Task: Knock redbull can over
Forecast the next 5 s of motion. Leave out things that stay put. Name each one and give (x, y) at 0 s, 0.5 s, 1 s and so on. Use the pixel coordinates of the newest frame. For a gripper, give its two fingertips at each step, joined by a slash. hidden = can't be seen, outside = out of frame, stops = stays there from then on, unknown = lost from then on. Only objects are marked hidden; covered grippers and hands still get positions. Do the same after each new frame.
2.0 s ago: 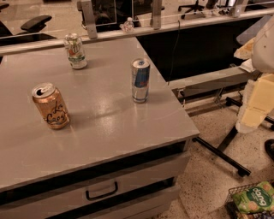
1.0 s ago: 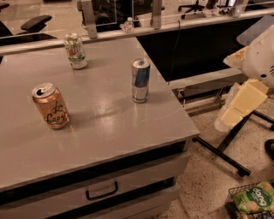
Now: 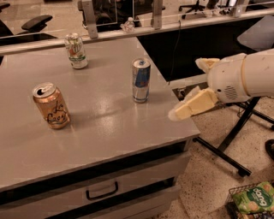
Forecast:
blue and silver Red Bull can: (140, 81) (140, 81) (140, 81) (140, 81) (140, 81) (140, 81) (139, 81) (135, 76) (128, 71) (124, 72) (121, 74)
robot gripper with yellow fingers: (171, 116)/(197, 62) (169, 113)/(197, 58) (159, 111)/(187, 60) (146, 108)/(174, 63) (137, 105)/(164, 64) (127, 101)/(153, 66) (125, 87)/(136, 70) (123, 82)/(130, 65) (116, 83)/(121, 60) (113, 83)/(116, 60) (111, 86)/(110, 62)

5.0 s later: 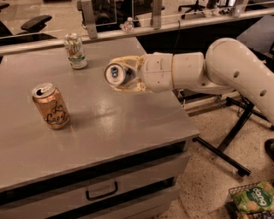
blue and silver Red Bull can: (121, 74) (121, 76) (121, 75) (121, 73) (121, 70) (119, 80) (117, 89) (118, 93) (120, 100) (123, 102) (124, 103)
robot gripper with yellow fingers: (111, 86)/(110, 62) (112, 88)/(108, 64) (115, 88)/(107, 66) (119, 86)/(106, 66) (122, 84)/(106, 67) (125, 93)/(104, 80) (127, 101)/(103, 93) (128, 105)/(104, 96) (130, 111)/(107, 103) (132, 112)/(109, 104) (139, 113)/(106, 102)

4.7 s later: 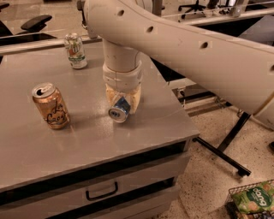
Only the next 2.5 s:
robot gripper with yellow fingers: (133, 113)/(110, 104) (142, 113)/(103, 100) (151, 113)/(97, 97) (158, 113)/(93, 92) (162, 107)/(100, 73) (172, 101)/(115, 47)

